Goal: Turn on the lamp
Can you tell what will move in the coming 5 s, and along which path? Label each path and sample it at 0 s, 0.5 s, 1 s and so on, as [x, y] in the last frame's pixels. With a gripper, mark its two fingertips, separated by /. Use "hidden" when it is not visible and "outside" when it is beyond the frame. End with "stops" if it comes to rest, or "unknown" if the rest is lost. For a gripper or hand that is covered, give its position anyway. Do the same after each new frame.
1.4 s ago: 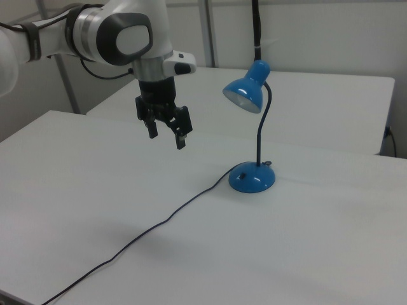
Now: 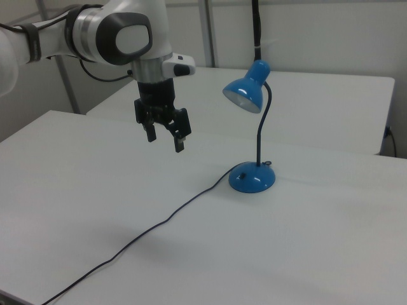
gripper: [180, 150]/[155, 141] [180, 150]/[155, 141] [174, 152]/[161, 147] [182, 140]/[179, 139] [203, 144]/[201, 143] [217, 153]/[215, 152] [233, 166]/[231, 165] [242, 168]/[240, 167] [245, 172]/[243, 171] stops

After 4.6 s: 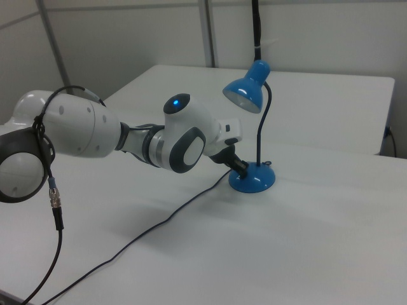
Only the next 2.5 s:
gripper: [246, 175]/[244, 174] [248, 172]/[245, 171] [247, 165]/[245, 164] [237, 157]/[234, 156] [215, 159]/[205, 152] [183, 148]/[159, 138]

